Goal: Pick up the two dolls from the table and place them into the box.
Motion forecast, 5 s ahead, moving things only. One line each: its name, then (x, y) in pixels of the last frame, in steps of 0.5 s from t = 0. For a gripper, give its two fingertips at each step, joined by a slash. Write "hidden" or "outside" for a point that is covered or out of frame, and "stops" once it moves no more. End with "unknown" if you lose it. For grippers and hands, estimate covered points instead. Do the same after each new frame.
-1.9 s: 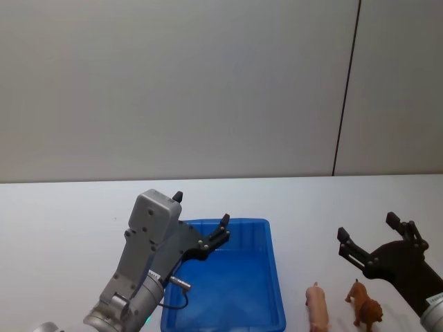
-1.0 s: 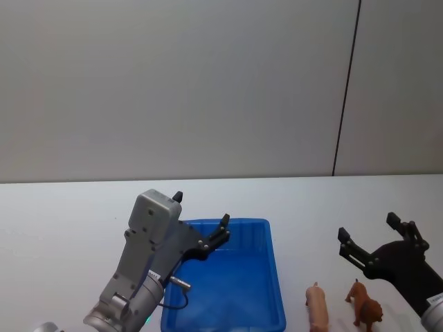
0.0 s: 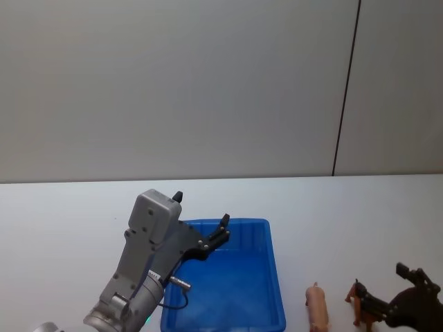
brown toy lion: (365, 306) (364, 304) (362, 303) (361, 284) (346, 245) (295, 222) (222, 288) (205, 311) stops
robot's right gripper: (357, 287)/(396, 267) (348, 309)/(384, 289) (348, 313)/(371, 300) (352, 299)/(368, 289) (339, 255)/(355, 244) (289, 226)/(305, 213) (235, 243)/(258, 222) (242, 248)/(274, 218) (282, 252)/(316, 224) (303, 284)/(337, 256) (308, 309)/(342, 283)

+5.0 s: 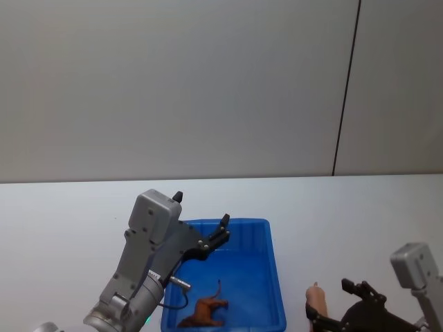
pink toy pig: (318, 310) (318, 310) (316, 306) (315, 275) (313, 245) (276, 230) (225, 249) (202, 266) (205, 266) (208, 266) (209, 266)
robot's left gripper: (180, 195)/(224, 217) (180, 195)/(224, 217) (180, 195)/(224, 217) (180, 195)/(224, 217) (180, 195)/(224, 217) (180, 195)/(224, 217) (180, 195)/(224, 217) (180, 195)/(224, 217) (180, 195)/(224, 217) (162, 202)/(206, 223) (125, 229)/(170, 248)
robot's right gripper: (308, 309)/(342, 283) (306, 322)/(337, 299) (311, 319)/(327, 307) (316, 305)/(329, 296) (311, 258)/(325, 249) (278, 231)/(290, 221) (247, 245)/(269, 227) (253, 248)/(286, 220) (285, 251)/(318, 222) (296, 253)/(330, 224) (300, 254)/(333, 225)

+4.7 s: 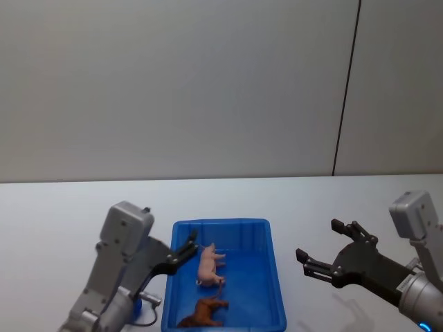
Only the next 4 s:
round blue toy: (128, 305) (128, 305) (128, 305) (128, 305) (128, 306) (138, 293) (162, 257) (182, 229) hidden
robot's left gripper: (148, 211)/(192, 231) (113, 240)/(158, 259) (106, 263)/(148, 283) (106, 278)/(146, 298) (112, 289)/(147, 308) (121, 291)/(140, 302) (136, 250)/(150, 259) (190, 210)/(208, 226) (215, 192)/(248, 222)

